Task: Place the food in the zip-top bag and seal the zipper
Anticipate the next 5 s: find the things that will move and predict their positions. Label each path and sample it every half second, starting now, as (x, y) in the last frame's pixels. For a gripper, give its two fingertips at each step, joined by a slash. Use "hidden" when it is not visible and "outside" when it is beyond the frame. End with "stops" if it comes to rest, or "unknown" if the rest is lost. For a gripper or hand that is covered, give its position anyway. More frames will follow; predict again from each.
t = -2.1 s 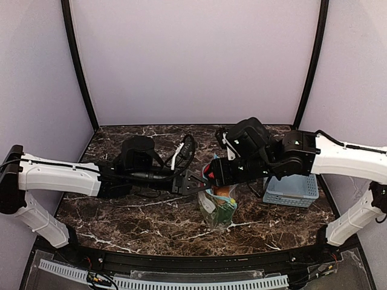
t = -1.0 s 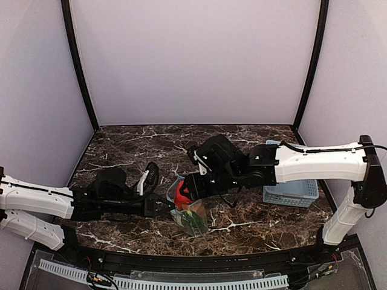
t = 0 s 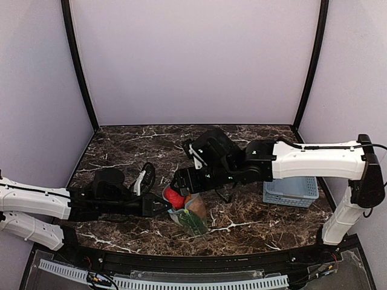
clear zip-top bag: (187, 211) (186, 210) (185, 211) (185, 211) (180, 206) (176, 202) (176, 202) (177, 202) (176, 202) (171, 205) (170, 210)
bright red fruit: (174, 197) (173, 197) (170, 197) (170, 197) (166, 194) (163, 190) (163, 190) (163, 190) (163, 190) (158, 194) (156, 202)
brown potato: (196, 207) (196, 209) (195, 210) (195, 209) (186, 201) (179, 195) (179, 195) (180, 195) (179, 195) (173, 197) (173, 203)
green grapes: (187, 221) (186, 221) (186, 221) (187, 221) (182, 217) (178, 214) (178, 214) (178, 214) (178, 214) (174, 217) (178, 222)
dark green cucumber: (195, 222) (194, 223) (195, 223) (196, 222) (190, 219) (186, 215) (186, 215) (187, 215) (187, 216) (183, 219) (186, 222)
left gripper: (172, 205)/(171, 207) (172, 205)/(171, 207) (170, 206)/(170, 208) (170, 206)/(169, 208) (166, 198)/(165, 200) (164, 193)/(163, 196) (166, 193)/(165, 196) (166, 193)/(166, 196) (166, 193)/(166, 196) (161, 193)/(160, 196) (147, 176)/(153, 185)
right gripper: (172, 182)/(178, 193) (173, 189)/(178, 198) (170, 193)/(175, 204) (169, 193)/(175, 204) (182, 181)/(187, 189) (199, 190)/(203, 196) (194, 208)/(199, 216) (188, 208)/(194, 215) (185, 204)/(188, 208) (179, 204)/(181, 207) (184, 209)/(185, 211)

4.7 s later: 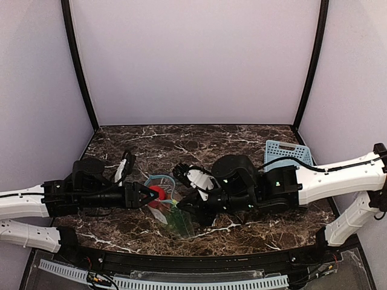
clear zip-top bag: (169, 206) (171, 213) (176, 216) (177, 216) (178, 217) stops
bright red fruit: (155, 195) (157, 207) (160, 208) (161, 209) (161, 210) (162, 210) (162, 210) (162, 211) (162, 213) stops
brown potato: (171, 198) (174, 205) (176, 211) (177, 211) (177, 212) (177, 212) (178, 212) (178, 212) (180, 212) stops
green grapes: (172, 219) (181, 224) (184, 225) (185, 225) (185, 225) (187, 225) (187, 225) (188, 225) (188, 225) (189, 223) (190, 222)
dark green cucumber: (181, 220) (190, 223) (193, 224) (193, 224) (194, 224) (196, 224) (197, 224) (198, 223) (199, 222) (201, 219) (202, 216)
left gripper: (158, 193)/(158, 196) (140, 165)/(151, 178) (177, 186)/(177, 205) (188, 196)/(187, 207) (192, 202)/(191, 209) (194, 202)/(193, 211) (196, 200)/(194, 211) (197, 201)/(197, 210) (197, 203)/(197, 208) (198, 202)/(197, 205) (197, 199)/(197, 202)
right gripper: (177, 204)/(178, 207) (189, 212)/(190, 214) (194, 211)/(195, 213) (193, 209)/(194, 212) (194, 209)/(195, 211) (196, 209)/(196, 211) (197, 208)/(197, 210) (197, 208)/(198, 210) (198, 207)/(199, 209) (199, 204)/(200, 206) (202, 200)/(202, 202)

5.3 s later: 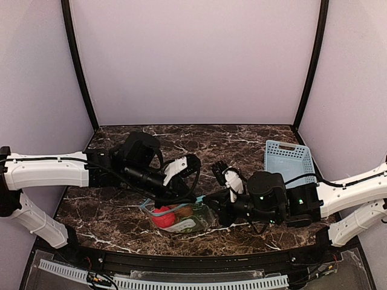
clear zip-top bag: (180, 216) (180, 220) (183, 218) (186, 216) (186, 216) (187, 215) (188, 212) (192, 207) (196, 204) (200, 204) (202, 205)
bright red fruit: (163, 217) (166, 225) (169, 224) (173, 223) (174, 222) (174, 221) (174, 218) (178, 214) (183, 211) (186, 211) (189, 211)
dark red fruit: hidden (164, 234) (168, 232) (171, 229) (172, 228) (172, 228) (174, 226) (177, 222) (181, 220) (184, 220) (186, 220)
brown potato: (183, 211) (186, 216) (188, 214) (190, 211) (190, 211) (191, 210) (191, 206) (194, 201) (199, 199) (203, 199) (205, 199)
green grapes: (190, 224) (189, 234) (192, 231) (195, 228) (196, 227) (196, 226) (197, 222) (201, 216) (205, 213) (208, 213) (210, 214)
dark green cucumber: (202, 216) (204, 217) (206, 213) (208, 209) (207, 207) (207, 206) (208, 203) (211, 198) (216, 194) (220, 194) (222, 194)
left gripper: (197, 198)/(196, 201) (187, 201)/(186, 203) (183, 204)/(182, 207) (179, 208)/(178, 210) (179, 208)/(178, 210) (179, 206)/(178, 208) (179, 203)/(177, 205) (179, 199)/(178, 202) (179, 199)/(178, 201) (180, 201)/(178, 204) (179, 203)/(177, 205)
right gripper: (203, 198)/(204, 201) (208, 195)/(209, 197) (207, 191)/(210, 196) (206, 187)/(212, 196) (200, 187)/(208, 197) (200, 186)/(206, 194) (204, 181)/(208, 187) (209, 174)/(212, 179) (215, 170)/(218, 176) (219, 171)/(222, 176) (222, 171)/(224, 176)

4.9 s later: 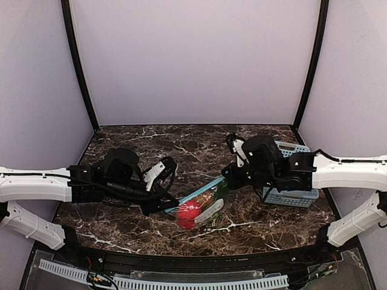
clear zip-top bag: (202, 205) (203, 203) (204, 203) (206, 204) (210, 203) (216, 199) stops
bright red fruit: (189, 211) (190, 208) (190, 209) (192, 210) (195, 205) (198, 196) stops
dark red fruit: (186, 221) (188, 219) (188, 219) (190, 220) (197, 219) (204, 215) (208, 214) stops
green grapes: (210, 214) (212, 212) (212, 212) (214, 214) (217, 214) (222, 208) (225, 205) stops
dark green cucumber: (221, 195) (223, 193) (223, 192) (225, 194) (231, 196) (236, 195) stops
left gripper: (179, 202)/(178, 205) (176, 203)/(175, 206) (174, 205)/(173, 207) (175, 206)/(175, 208) (179, 200)/(179, 202) (184, 192)/(183, 194) (186, 180)/(186, 185) (147, 154)/(147, 157) (109, 141)/(106, 149) (97, 150)/(95, 163) (94, 153)/(93, 167)
right gripper: (222, 172)/(224, 176) (223, 170)/(225, 175) (223, 170)/(225, 175) (225, 171)/(227, 176) (226, 170)/(229, 175) (221, 161)/(227, 171) (222, 153)/(228, 163) (253, 147)/(260, 157) (282, 144)/(289, 160) (289, 149)/(294, 169) (291, 150)/(296, 171)

